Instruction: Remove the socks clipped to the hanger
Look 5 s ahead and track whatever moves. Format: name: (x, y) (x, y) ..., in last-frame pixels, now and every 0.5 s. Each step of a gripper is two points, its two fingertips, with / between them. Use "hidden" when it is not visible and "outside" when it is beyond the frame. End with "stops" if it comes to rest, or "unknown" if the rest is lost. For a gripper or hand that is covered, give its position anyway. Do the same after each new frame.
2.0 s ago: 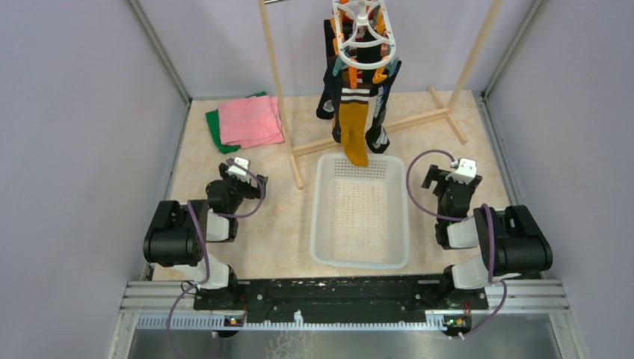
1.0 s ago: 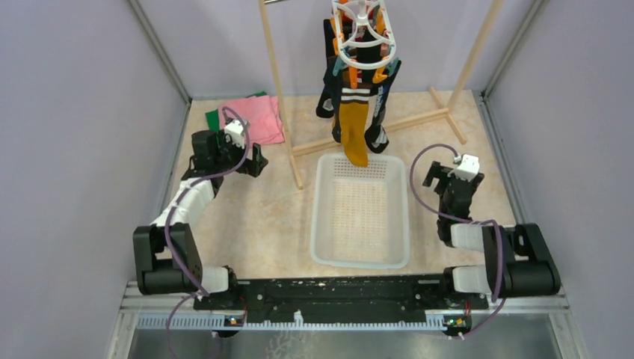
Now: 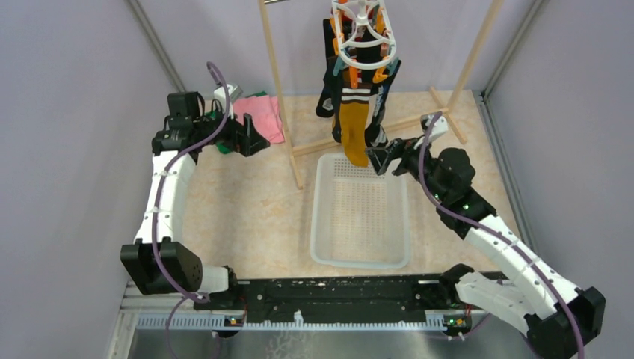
mustard sock with striped cuff: (354, 125) (354, 125) (356, 124) (353, 125) (343, 126) (334, 131) (329, 138) (329, 135) (328, 133) (324, 131) (322, 133)
plain black sock: (337, 101) (337, 101) (338, 101) (336, 100) (332, 94) (331, 91) (337, 97) (337, 97) (331, 94) (331, 93) (326, 88)
robot's left gripper: (251, 133)/(270, 143) (280, 137)/(293, 150) (290, 134)/(302, 145) (294, 134)/(305, 145) (297, 134)/(309, 145) (306, 128)/(315, 138) (315, 126)/(318, 133) (322, 135)/(322, 135) stops
robot's right gripper: (367, 148)/(391, 141) (347, 126)/(360, 118) (352, 125)/(370, 116) (354, 128)/(369, 120) (343, 128)/(343, 128) (334, 136)/(334, 136) (328, 142)/(328, 142) (325, 142)/(330, 137) (341, 96)/(353, 87) (324, 93)/(333, 87) (323, 87)/(332, 80)

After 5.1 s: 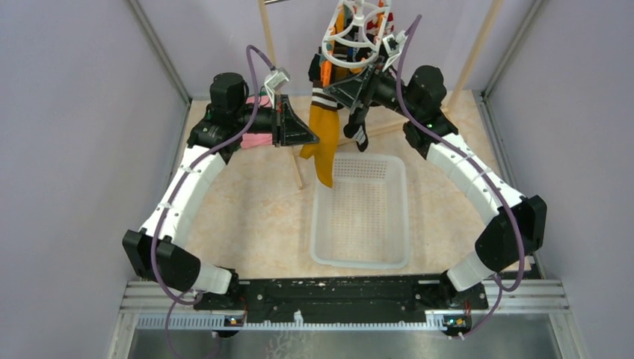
mustard sock with striped cuff: (322, 134) (323, 137) (324, 140) (323, 136) (321, 127) (318, 118) stops
plain black sock: (325, 87) (337, 97) (350, 108) (353, 111) (346, 110) (340, 109) (341, 108) (344, 107) (339, 107) (336, 123) (322, 101)
mustard sock with striped cuff: (343, 77) (345, 89) (348, 103) (351, 110) (352, 106) (354, 102) (342, 109) hidden hidden (346, 121) (331, 100)
white round clip hanger: (355, 34) (363, 38) (371, 43) (373, 43) (371, 45) (369, 46) (364, 48) (352, 51) (354, 55) (350, 48) (352, 45)
wooden hanging rack: (378, 94) (385, 95) (393, 95) (399, 95) (402, 96) (405, 96) (411, 97) stops
robot's left gripper: (319, 138)/(319, 138) (318, 140)/(318, 140) (318, 140)/(318, 140) (318, 137)/(318, 137) (317, 136)/(317, 136) (316, 118)/(316, 118) (316, 105)/(316, 105) stops
robot's right gripper: (324, 88)/(334, 82) (332, 87)/(340, 81) (342, 102)/(350, 96) (334, 98)/(343, 91) (337, 120)/(347, 108) (341, 126)/(349, 109) (343, 146)/(348, 128) (345, 123)/(345, 97) (355, 146)/(353, 117) (364, 149)/(366, 111) (364, 160)/(374, 131)

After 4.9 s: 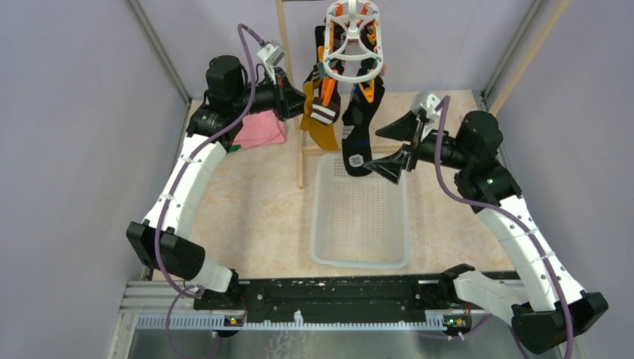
mustard sock with striped cuff: (319, 117) (322, 127) (323, 140) (320, 142) (319, 148) (324, 147) (331, 149) (332, 153) (329, 155) (334, 167) (344, 185)
mustard sock with striped cuff: (329, 99) (344, 107) (336, 101) (338, 102) (340, 95) (339, 97) hidden hidden hidden hidden (333, 105)
robot's left gripper: (317, 104)/(317, 104) (319, 118)/(319, 118) (323, 135)/(323, 135) (322, 144)/(322, 144) (321, 148)/(321, 148) (323, 135)/(328, 143) (330, 99)/(338, 107) (336, 97)/(342, 104) (343, 94)/(347, 97) (344, 90)/(346, 92) (343, 85)/(344, 87)
robot's right gripper: (364, 161)/(375, 132) (338, 133)/(345, 109) (316, 126)/(327, 104) (314, 131)/(328, 112) (323, 176)/(334, 156) (320, 161)/(321, 161) (326, 162)/(326, 162) (328, 169)/(328, 169) (323, 175)/(323, 174) (323, 175)/(323, 175) (333, 180)/(333, 179)

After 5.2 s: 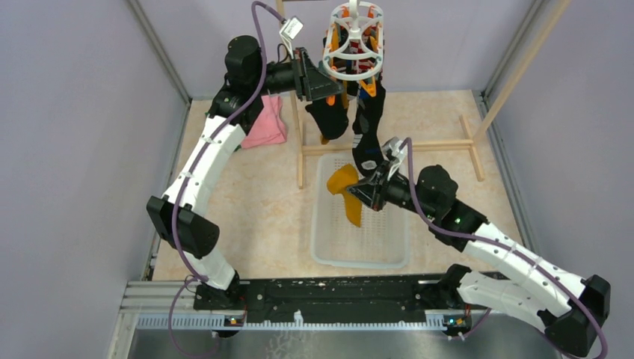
mustard sock with striped cuff: (347, 191) (362, 197) (356, 196) stops
plain black sock: (328, 112) (329, 113) (328, 113) (328, 114) (329, 115) (338, 117) (357, 119) (379, 120) (366, 126) (347, 133) (344, 135)
mustard sock with striped cuff: (333, 105) (335, 107) (334, 107) (337, 106) (332, 107) (327, 108) (329, 111) (344, 113) (343, 111) (322, 109) (329, 110)
robot's left gripper: (342, 86)/(344, 87) (342, 85)/(344, 86) (342, 86)/(344, 87) (343, 87)/(345, 88) (340, 87)/(346, 92) (317, 109)/(326, 118) (304, 113)/(314, 123) (305, 110)/(316, 119) (325, 105)/(336, 115) (339, 87)/(352, 98) (335, 97)/(348, 107)
robot's right gripper: (346, 187)/(347, 186) (344, 188)/(363, 175) (355, 190)/(376, 176) (308, 147)/(330, 131) (320, 108)/(323, 108) (335, 122)/(335, 122) (355, 131)/(355, 131) (398, 126)/(398, 126) (348, 147)/(348, 146) (342, 144)/(342, 144) (339, 147)/(339, 147)

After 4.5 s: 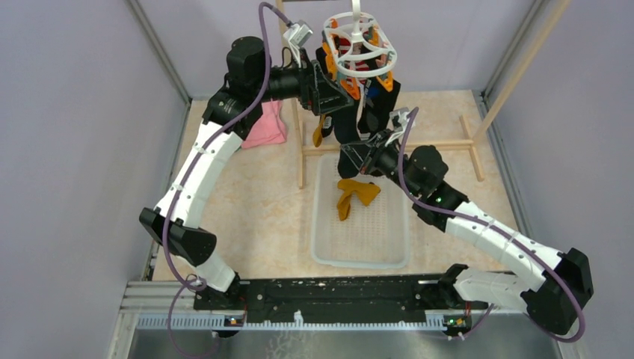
plain black sock: (347, 133) (345, 135) (342, 136) (341, 134) (340, 135) (340, 139) (343, 171) (364, 197) (371, 194) (371, 210) (371, 210)
mustard sock with striped cuff: (322, 109) (329, 110) (334, 111) stops
robot's left gripper: (339, 88)/(351, 99) (336, 97)/(348, 107) (335, 92)/(348, 102) (338, 81)/(351, 88) (342, 78)/(353, 83) (344, 78)/(349, 80) stops
robot's right gripper: (342, 144)/(342, 144) (339, 147)/(340, 146) (339, 148)/(339, 148) (337, 148)/(337, 148) (336, 149)/(336, 149) (335, 150)/(336, 150) (338, 157)/(338, 157) (351, 188)/(363, 182) (351, 174)/(373, 165) (353, 164)/(376, 153) (325, 123)/(339, 117)

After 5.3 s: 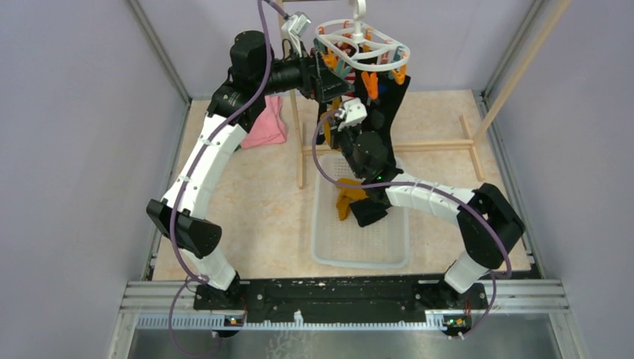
mustard sock with striped cuff: (332, 115) (362, 123) (406, 120) (420, 102) (389, 118) (357, 135) (340, 145) (335, 147) stops
robot's left gripper: (338, 78)/(353, 86) (317, 97)/(334, 111) (308, 106)/(326, 120) (303, 103)/(323, 118) (321, 92)/(337, 102) (326, 78)/(341, 87) (333, 78)/(349, 87) (334, 83)/(349, 92) (335, 94)/(347, 101) (337, 76)/(349, 83) (338, 78)/(350, 84)
robot's right gripper: (328, 116)/(329, 116) (366, 119)/(367, 119) (415, 121)/(416, 121) (429, 98)/(429, 98) (376, 137)/(376, 137) (344, 148)/(344, 148) (334, 144)/(334, 144) (330, 142)/(331, 142) stops

